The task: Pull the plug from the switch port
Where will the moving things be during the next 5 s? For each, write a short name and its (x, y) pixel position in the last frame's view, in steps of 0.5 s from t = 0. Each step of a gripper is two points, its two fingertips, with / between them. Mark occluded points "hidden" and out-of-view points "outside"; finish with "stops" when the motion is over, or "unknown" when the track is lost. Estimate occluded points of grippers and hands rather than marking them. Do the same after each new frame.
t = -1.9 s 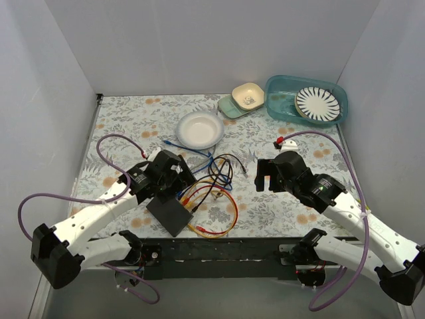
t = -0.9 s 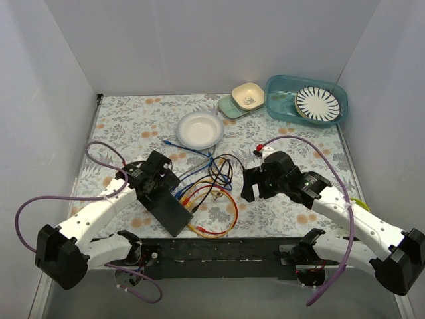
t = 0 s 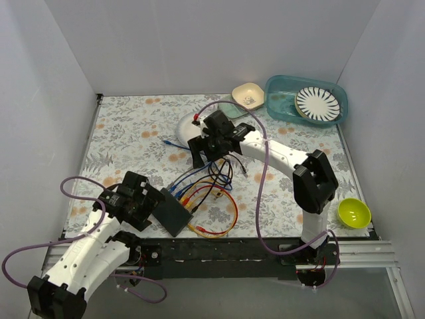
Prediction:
black network switch: (170, 212) (170, 213) (172, 211) (173, 210) (177, 209) (182, 206) (220, 186) (221, 185) (221, 185) (223, 181) (225, 176)
red cable: (214, 209) (215, 211) (216, 213) (218, 213) (221, 213) (224, 211) (261, 198) (263, 197) (263, 197) (249, 206) (234, 215)
yellow cable: (211, 211) (212, 213) (214, 215) (215, 216) (217, 216) (221, 214) (259, 202) (260, 201) (260, 201) (246, 209) (231, 217)
black cable: (218, 177) (218, 179) (222, 183) (226, 181) (227, 180) (229, 178) (264, 172) (267, 173) (269, 172) (268, 188) (267, 205)
yellow cable: (207, 187) (207, 189) (210, 188) (212, 186) (214, 185) (218, 182) (255, 169) (258, 169) (259, 169) (262, 181) (265, 194)
black cable: (215, 173) (216, 175) (220, 179) (222, 176) (223, 176) (225, 174) (260, 164) (263, 166) (266, 166) (270, 180) (274, 194)
blue cable: (209, 177) (209, 179) (214, 181) (216, 180) (218, 179) (221, 176) (259, 165) (262, 165) (264, 165) (269, 181) (275, 197)
blue cable: (192, 163) (191, 162) (193, 163) (196, 161) (197, 161) (199, 160) (240, 148) (242, 148) (242, 148) (257, 159) (274, 172)
grey cable: (202, 154) (202, 156) (205, 155) (209, 153) (210, 153) (212, 151) (242, 137) (243, 136) (244, 138) (261, 150) (279, 164)
robot's left gripper: (150, 222)/(164, 200) (158, 225)/(171, 210) (161, 217)/(177, 202) (161, 200)/(180, 184) (151, 223)/(166, 203) (168, 216)/(183, 197) (206, 191)/(227, 184) (205, 180)/(227, 172) (216, 222)/(234, 221) (227, 216)/(242, 211) (215, 199)/(228, 190)
robot's right gripper: (194, 167)/(210, 159) (196, 184)/(205, 179) (211, 185)/(211, 185) (235, 176)/(238, 176) (236, 168)/(240, 167) (241, 170)/(244, 170) (248, 174)/(252, 173) (239, 165)/(243, 165) (233, 152)/(233, 152) (234, 158)/(234, 158) (244, 182)/(244, 182)

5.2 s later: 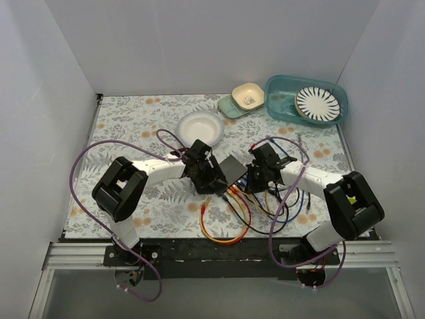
black network switch: (226, 174) (226, 174) (225, 175) (222, 174) (219, 169) (219, 167) (219, 167) (219, 167) (223, 165) (239, 158) (239, 158)
red cable: (226, 219) (224, 218) (221, 217) (204, 209) (185, 195) (185, 190) (185, 190) (185, 190) (189, 189) (203, 183) (203, 183)
yellow cable: (224, 221) (222, 219) (218, 218) (202, 209) (185, 193) (185, 188) (185, 188) (185, 188) (188, 187) (202, 182) (202, 182)
black cable: (266, 213) (265, 213) (263, 214) (245, 217) (219, 217) (218, 215) (218, 215) (218, 215) (220, 214) (231, 209) (231, 209)
yellow cable: (266, 199) (269, 199) (268, 200) (255, 206) (235, 212) (230, 210) (230, 210) (230, 210) (233, 209) (244, 204) (244, 204)
black cable: (276, 201) (274, 205) (273, 208) (257, 218) (231, 225) (228, 223) (228, 223) (228, 223) (231, 222) (240, 216) (240, 216)
blue cable: (278, 205) (279, 210) (278, 211) (260, 220) (232, 230) (227, 228) (227, 228) (227, 228) (230, 228) (237, 225) (237, 225)
blue cable: (282, 177) (282, 188) (281, 189) (272, 202) (256, 223) (252, 224) (252, 224) (252, 224) (255, 223) (265, 219) (265, 219)
grey cable: (287, 170) (284, 181) (283, 182) (271, 201) (253, 229) (250, 228) (250, 228) (250, 228) (253, 227) (267, 223) (267, 223)
robot's left gripper: (212, 191)/(226, 182) (190, 185)/(206, 174) (200, 210)/(216, 202) (205, 196)/(220, 187) (198, 174)/(213, 164) (184, 176)/(199, 163) (177, 190)/(193, 176) (173, 196)/(192, 183) (171, 201)/(192, 189) (184, 191)/(203, 178) (196, 186)/(214, 174)
robot's right gripper: (245, 192)/(245, 192) (251, 155)/(251, 155) (259, 181)/(259, 181) (242, 194)/(242, 194) (230, 206)/(230, 206) (235, 192)/(235, 192) (242, 182)/(242, 182) (229, 179)/(229, 179) (224, 186)/(224, 186) (234, 180)/(234, 180) (270, 169)/(270, 169)

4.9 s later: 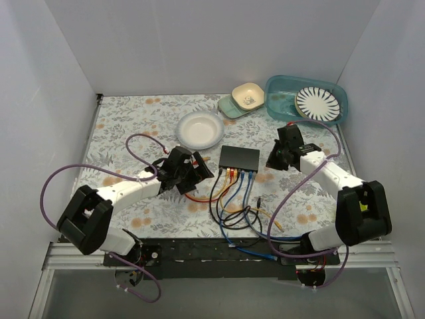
black network switch: (239, 158) (239, 158) (228, 159) (228, 159) (228, 160) (227, 165) (226, 169) stops
red cable: (203, 183) (203, 183) (195, 184) (195, 184) (195, 184) (192, 187) (190, 190) stops
yellow cable: (202, 182) (202, 182) (195, 182) (195, 182) (194, 182) (191, 185) (189, 188) stops
black cable: (231, 209) (231, 209) (227, 209) (227, 209) (227, 210) (223, 213) (220, 216) stops
yellow cable: (244, 204) (244, 204) (240, 202) (240, 202) (240, 202) (237, 207) (234, 212) stops
black cable: (240, 216) (240, 216) (236, 217) (236, 217) (236, 217) (233, 221) (230, 224) stops
blue cable: (237, 225) (237, 225) (234, 225) (234, 225) (233, 225) (230, 228) (227, 232) stops
blue cable: (265, 219) (265, 219) (262, 219) (262, 219) (262, 219) (259, 221) stops
grey cable: (267, 223) (267, 223) (262, 223) (262, 223) (261, 224) (258, 226) stops
robot's left gripper: (195, 187)/(213, 175) (196, 181)/(214, 169) (184, 186)/(203, 173) (192, 188)/(209, 176) (192, 185)/(208, 173) (192, 187)/(206, 176) (190, 184)/(201, 175) (200, 181)/(207, 174) (202, 180)/(207, 175) stops
robot's right gripper: (266, 165)/(266, 165) (263, 163)/(263, 163) (250, 171)/(250, 171) (240, 149)/(240, 149) (240, 144)/(240, 144) (237, 157)/(237, 157) (231, 142)/(231, 142) (218, 169)/(218, 169) stops

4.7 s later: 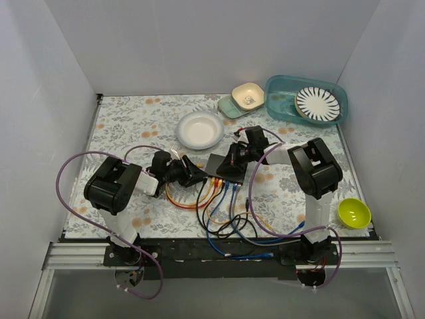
black network switch: (226, 169) (226, 169) (226, 169) (226, 168) (227, 168) (233, 162) stops
red cable: (190, 190) (190, 190) (190, 190) (190, 190) (190, 190) (197, 185) stops
yellow cable: (189, 188) (189, 188) (189, 188) (189, 188) (189, 188) (196, 184) stops
robot's left gripper: (203, 179)/(207, 174) (205, 179)/(208, 176) (206, 178)/(208, 176) (207, 177)/(208, 176) (207, 177)/(208, 176) (202, 184)/(204, 182) (190, 159)/(199, 148) (208, 170)/(221, 158) (216, 178)/(224, 171) (219, 176)/(225, 171) (217, 173)/(221, 169)
robot's right gripper: (217, 171)/(217, 171) (217, 171)/(217, 171) (217, 171)/(217, 171) (217, 173)/(217, 173) (212, 180)/(212, 180) (214, 173)/(214, 173) (233, 157)/(233, 157) (245, 140)/(245, 140) (243, 148)/(243, 148) (242, 153)/(242, 153) (241, 153)/(241, 153)

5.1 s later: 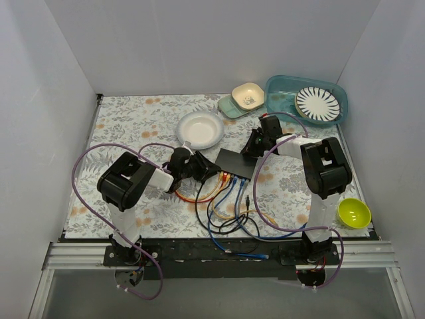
yellow cable: (195, 183) (195, 183) (195, 183) (195, 183) (195, 183) (194, 186) (182, 190) (179, 192) stops
robot's left gripper: (216, 171)/(220, 167) (216, 173)/(221, 168) (219, 173)/(223, 170) (221, 174)/(223, 173) (222, 174)/(223, 173) (220, 178)/(222, 177) (203, 179)/(205, 177) (199, 168)/(207, 161) (220, 183)/(225, 179) (222, 178)/(227, 174) (223, 175)/(227, 172)
robot's right gripper: (241, 153)/(241, 153) (241, 153)/(241, 153) (241, 153)/(241, 153) (241, 153)/(241, 153) (228, 163)/(228, 163) (223, 163)/(223, 163) (224, 161)/(224, 161) (225, 161)/(225, 161) (226, 161)/(226, 161) (230, 161)/(230, 161) (231, 161)/(231, 161)

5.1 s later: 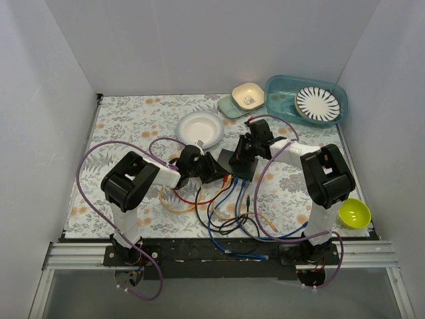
red cable: (194, 187) (195, 187) (192, 188) (176, 193) stops
yellow cable: (237, 208) (237, 208) (237, 208) (237, 208) (237, 208) (237, 208) (237, 208) (237, 208) (237, 209) (232, 212) (221, 197)
robot's left gripper: (223, 175)/(227, 172) (225, 175)/(227, 173) (223, 180)/(225, 178) (192, 171)/(193, 169) (205, 168)/(215, 160) (227, 181)/(233, 176) (228, 177)/(232, 174) (230, 176)/(232, 174) (229, 178)/(231, 176) (200, 177)/(202, 176) (188, 173)/(198, 162)

